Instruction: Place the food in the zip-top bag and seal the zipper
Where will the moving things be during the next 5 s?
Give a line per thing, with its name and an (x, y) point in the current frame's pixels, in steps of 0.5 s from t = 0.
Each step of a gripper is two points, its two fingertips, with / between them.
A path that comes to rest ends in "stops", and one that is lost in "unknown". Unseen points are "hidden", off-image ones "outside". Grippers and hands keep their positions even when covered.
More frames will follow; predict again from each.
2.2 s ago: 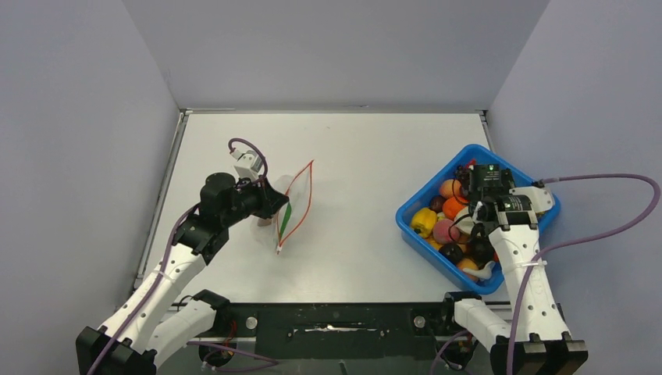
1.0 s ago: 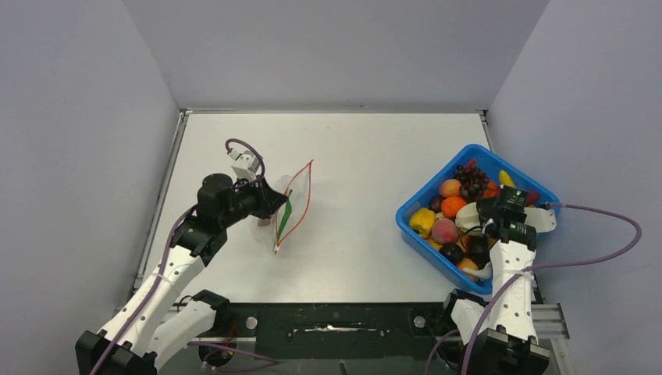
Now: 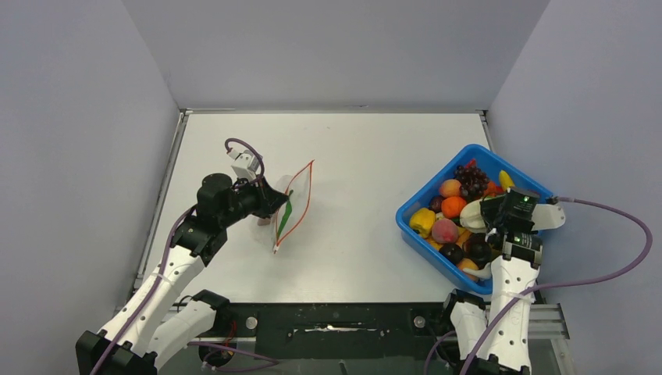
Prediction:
green lettuce head: (488, 213) (460, 193) (417, 172) (360, 168) (328, 165) (315, 167) (320, 176) (321, 182) (321, 186) (325, 182) (336, 168)
clear zip-top bag with orange zipper: (282, 208) (287, 209) (291, 210) (296, 211) (305, 213) (306, 216) (301, 220) (294, 224) (285, 229) (288, 224) (309, 206)
brown round fruit: (264, 218) (267, 218) (270, 219) (280, 221) (295, 224) (299, 229) (291, 235) (281, 241) (269, 248) (275, 242) (305, 218)
green chili pepper: (286, 214) (288, 216) (292, 217) (296, 222) (302, 233) (304, 236) (302, 235) (296, 237) (286, 242) (289, 238) (310, 222)
robot's left gripper: (287, 196)/(287, 196) (290, 196)/(290, 196) (295, 198)/(295, 198) (297, 198)/(297, 198) (303, 195)/(303, 195) (303, 187)/(303, 187) (298, 183)/(298, 183) (298, 186)/(298, 186) (293, 187)/(293, 187) (290, 192)/(290, 192) (295, 186)/(295, 186)
robot's right gripper: (489, 206)/(494, 220) (472, 187)/(479, 197) (421, 175)/(428, 178) (351, 193)/(358, 187) (332, 182)/(340, 175) (318, 184)/(327, 178) (322, 199)/(333, 192) (316, 188)/(329, 182) (307, 196)/(331, 188) (310, 208)/(323, 202) (329, 185)/(340, 182)

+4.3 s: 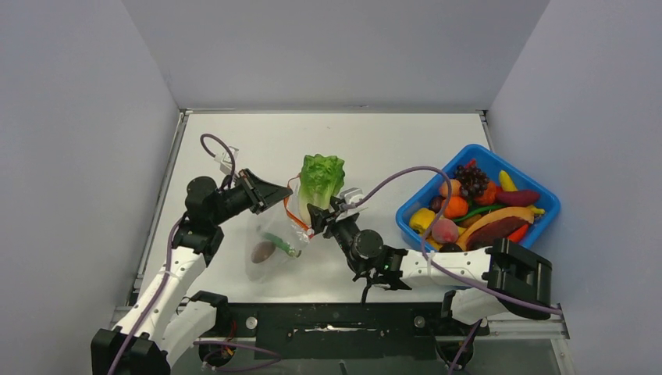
green lettuce head: (321, 187) (331, 174) (342, 160) (331, 158) (316, 157) (311, 158) (311, 171) (308, 177) (309, 183) (318, 191) (355, 224)
clear zip-top bag with orange zipper: (279, 232) (300, 214) (321, 195) (320, 196) (315, 202) (313, 203) (313, 205) (312, 206) stops
brown round fruit: (263, 252) (293, 228) (323, 204) (328, 202) (327, 204) (326, 205) (322, 208) (318, 210) (317, 211) (314, 211) (307, 211)
green chili pepper: (280, 244) (301, 229) (322, 214) (322, 216) (320, 222) (318, 223) (313, 227) (310, 230) (310, 231) (309, 231) (307, 227)
robot's left gripper: (291, 190)/(291, 190) (290, 192)/(290, 192) (311, 174)/(311, 174) (298, 184)/(298, 184) (296, 186)/(296, 186) (294, 185)/(294, 185) (291, 188)/(291, 188) (292, 189)/(292, 189) stops
robot's right gripper: (312, 202)/(327, 197) (312, 203)/(323, 198) (344, 174)/(352, 174) (333, 178)/(340, 177) (314, 175)/(322, 172) (310, 176)/(317, 173) (318, 190)/(326, 187) (304, 195)/(318, 186) (307, 201)/(322, 193) (306, 198)/(331, 189) (317, 191)/(342, 187)

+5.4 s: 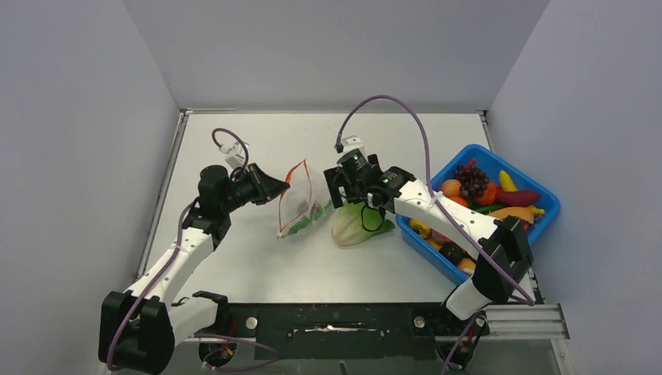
green lettuce head: (359, 224) (350, 208) (349, 211) (349, 213) (345, 212) (341, 220) (336, 227) stops
clear zip-top bag with orange zipper: (304, 201) (274, 178) (279, 183) (283, 189) (291, 191) (298, 190) (304, 188) (310, 187) (312, 187) stops
brown round fruit: (303, 207) (263, 184) (268, 189) (274, 195) (281, 196) (289, 191) (297, 187) (304, 184) (306, 184) stops
green chili pepper: (304, 221) (265, 205) (270, 210) (274, 214) (280, 212) (288, 204) (296, 195) (305, 187) (315, 181) (325, 174) (329, 172)
robot's left gripper: (288, 183)/(288, 183) (280, 173)/(280, 173) (292, 198)/(292, 198) (295, 195)/(295, 195) (295, 179)/(295, 179) (305, 191)/(305, 191) (301, 193)/(301, 193) (305, 187)/(305, 187) (320, 206)/(320, 206) (313, 206)/(313, 206) (313, 197)/(313, 197)
robot's right gripper: (339, 197)/(366, 187) (361, 216)/(369, 188) (359, 222)/(357, 195) (352, 212)/(352, 210) (347, 202)/(348, 200) (346, 201)/(347, 200) (331, 219)/(332, 219) (334, 223)/(336, 223) (344, 231)/(346, 231) (339, 230)/(340, 231) (342, 222)/(344, 223)

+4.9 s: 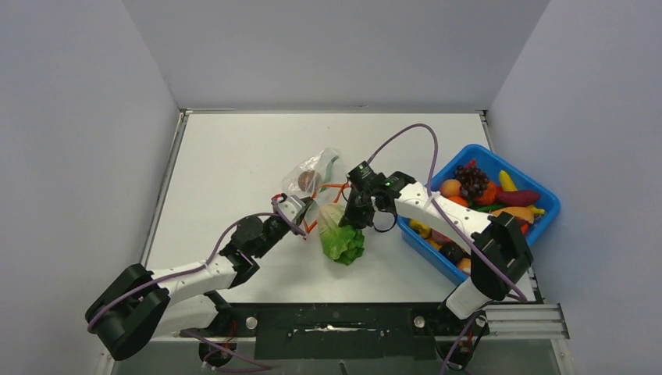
green lettuce head: (340, 234) (331, 224) (320, 219) (316, 213) (314, 220) (318, 226) (334, 240) (334, 235) (320, 223) (314, 217) (313, 213)
clear zip-top bag with orange zipper: (317, 185) (313, 191) (301, 193) (295, 183) (286, 199) (290, 204) (296, 201) (295, 200) (292, 198) (295, 190) (302, 185)
brown round fruit: (308, 180) (308, 184) (293, 187) (287, 176) (270, 196) (275, 202) (286, 197) (285, 193) (282, 192) (288, 182) (297, 178)
green chili pepper: (329, 170) (329, 180) (315, 183) (308, 166) (289, 184) (293, 188) (306, 190) (303, 193) (301, 192) (312, 180) (323, 175)
robot's left gripper: (312, 198)/(312, 198) (316, 199)/(316, 199) (316, 205)/(316, 205) (314, 208)/(314, 208) (308, 208)/(308, 208) (309, 215)/(309, 215) (303, 201)/(303, 201) (300, 195)/(300, 195) (300, 201)/(300, 201) (308, 208)/(308, 208) (310, 212)/(310, 212)
robot's right gripper: (343, 226)/(345, 226) (326, 215)/(327, 216) (329, 206)/(330, 207) (323, 207)/(324, 207) (312, 221)/(313, 221) (318, 209)/(319, 209) (346, 238)/(347, 239) (332, 229)/(333, 230) (321, 218)/(323, 218) (314, 208)/(315, 209) (317, 204)/(318, 205)

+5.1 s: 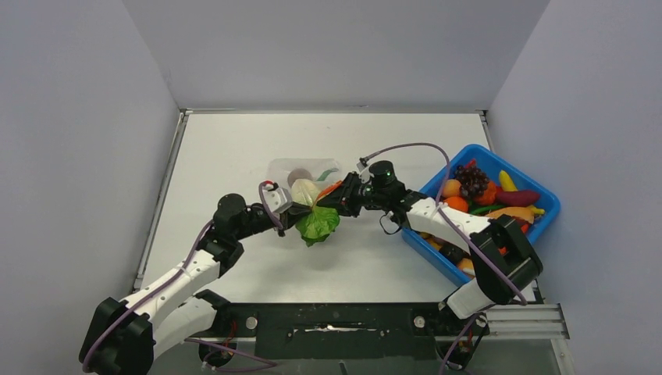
green lettuce head: (314, 212) (329, 193) (329, 204) (328, 209) (326, 206) (325, 204) (325, 203) (323, 204) (321, 208) (312, 209) (299, 191)
clear zip-top bag with orange zipper: (304, 185) (327, 162) (326, 176) (320, 184) (319, 184) (320, 184) (322, 183) (323, 184) (325, 188) (322, 190) (300, 180)
brown round fruit: (300, 178) (328, 149) (326, 169) (319, 172) (320, 171) (321, 170) (323, 169) (322, 172) (319, 182) (312, 190) (291, 182)
green chili pepper: (326, 175) (354, 146) (350, 161) (341, 163) (340, 162) (342, 162) (344, 162) (345, 167) (345, 180) (346, 194) (322, 177)
robot's left gripper: (312, 209)/(312, 209) (319, 188)/(319, 188) (322, 203)/(322, 203) (324, 224)/(324, 224) (321, 221)/(322, 225) (319, 217)/(321, 225) (316, 215)/(320, 226) (318, 213)/(320, 222) (314, 208)/(314, 208) (303, 179)/(303, 179) (290, 167)/(290, 167)
robot's right gripper: (320, 204)/(321, 205) (335, 185)/(336, 187) (336, 197)/(337, 198) (335, 201)/(336, 203) (332, 199)/(333, 201) (331, 197)/(331, 199) (330, 197)/(331, 199) (330, 196)/(331, 198) (332, 195)/(333, 199) (348, 183)/(356, 188) (344, 198)/(352, 197)

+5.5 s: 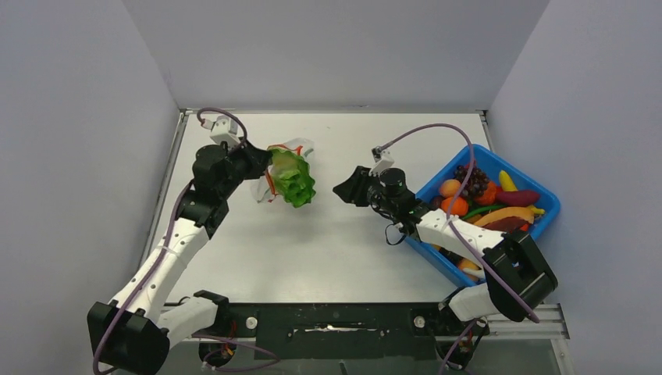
green lettuce head: (290, 176) (289, 160) (286, 151) (284, 151) (276, 155) (275, 161) (278, 160) (282, 152) (285, 141) (281, 140) (278, 140)
clear zip-top bag with orange zipper: (280, 170) (267, 167) (258, 162) (257, 159) (250, 159) (254, 165) (258, 168) (260, 165) (256, 153) (250, 151) (247, 150)
brown round fruit: (273, 174) (264, 173) (254, 169) (251, 164) (238, 164) (245, 173) (254, 178) (257, 175) (253, 160) (245, 159) (241, 159)
green chili pepper: (298, 160) (273, 183) (264, 182) (259, 179) (246, 179) (250, 186) (258, 189) (264, 184) (263, 174) (257, 172) (253, 171)
robot's left gripper: (270, 152)/(270, 152) (264, 139)/(264, 139) (262, 131)/(262, 131) (264, 129)/(264, 129) (266, 129)/(266, 129) (261, 135)/(261, 135) (247, 147)/(247, 147) (256, 141)/(256, 141) (263, 119)/(263, 119) (266, 117)/(266, 117) (269, 117)/(269, 117)
robot's right gripper: (337, 188)/(343, 188) (318, 173)/(321, 174) (315, 167)/(318, 170) (301, 154)/(303, 156) (285, 157)/(288, 159) (282, 159)/(282, 159) (304, 163)/(304, 163) (326, 159)/(333, 159) (309, 153)/(315, 154) (295, 147)/(299, 147) (271, 140)/(274, 140)

